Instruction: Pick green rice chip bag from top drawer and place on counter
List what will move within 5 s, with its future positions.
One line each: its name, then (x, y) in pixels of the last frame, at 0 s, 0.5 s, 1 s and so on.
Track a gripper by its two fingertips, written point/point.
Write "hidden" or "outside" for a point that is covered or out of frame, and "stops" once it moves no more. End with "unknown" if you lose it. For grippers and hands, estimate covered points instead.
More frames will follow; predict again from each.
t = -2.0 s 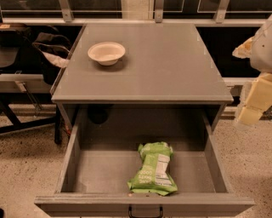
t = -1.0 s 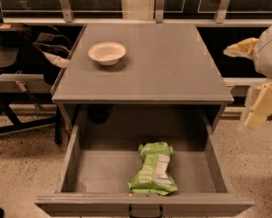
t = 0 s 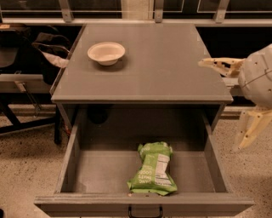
robot gripper: (198, 63)/(235, 150) (196, 65)/(234, 151) (190, 69)/(231, 151) (183, 73)/(227, 151) (183, 72)/(225, 150) (181, 76)/(220, 152) (177, 82)/(214, 156) (173, 90)/(208, 162) (170, 100)/(201, 169) (169, 108)/(196, 175) (168, 115)/(190, 180)

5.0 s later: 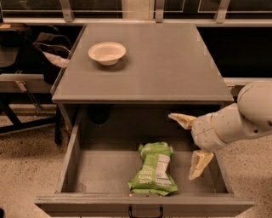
green rice chip bag: (153, 169) (153, 169) (153, 169) (153, 169) (153, 169) (153, 169) (153, 169) (154, 171) (154, 177) stops
grey drawer: (144, 158) (144, 158) (144, 158) (144, 158) (144, 158) (144, 158) (144, 158) (144, 160) (144, 165) stops
robot gripper: (168, 115)/(190, 180) (167, 122)/(186, 184) (164, 129)/(182, 189) (163, 131)/(181, 191) (162, 133)/(180, 192) (161, 136)/(179, 193) (159, 141)/(177, 194) (158, 144)/(171, 184) (157, 152)/(167, 176) stops

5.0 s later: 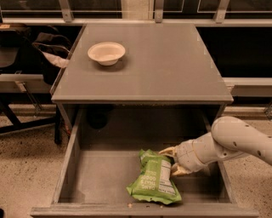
green rice chip bag: (155, 178) (153, 171) (152, 161) (153, 152) (153, 140) (153, 131) (153, 122) (148, 113) (145, 106) (143, 102) (142, 87)
robot gripper: (157, 154)/(167, 176) (157, 149)/(166, 170) (156, 137)/(167, 157) (155, 125)/(169, 147) (153, 112)/(168, 135) (154, 103)/(169, 125) (155, 94)/(169, 116) (154, 87)/(165, 110) (155, 83)/(163, 106) (153, 78)/(161, 102) (152, 63)/(160, 87)

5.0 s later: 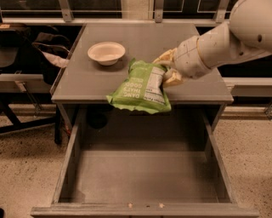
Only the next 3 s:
green rice chip bag: (142, 87) (140, 82) (139, 77) (139, 76) (138, 75) stops
robot gripper: (152, 63)/(160, 87) (152, 60)/(158, 83) (151, 57)/(156, 78) (152, 59)/(155, 79) (152, 59)/(154, 82) (151, 59)/(154, 85) (151, 58)/(154, 89)

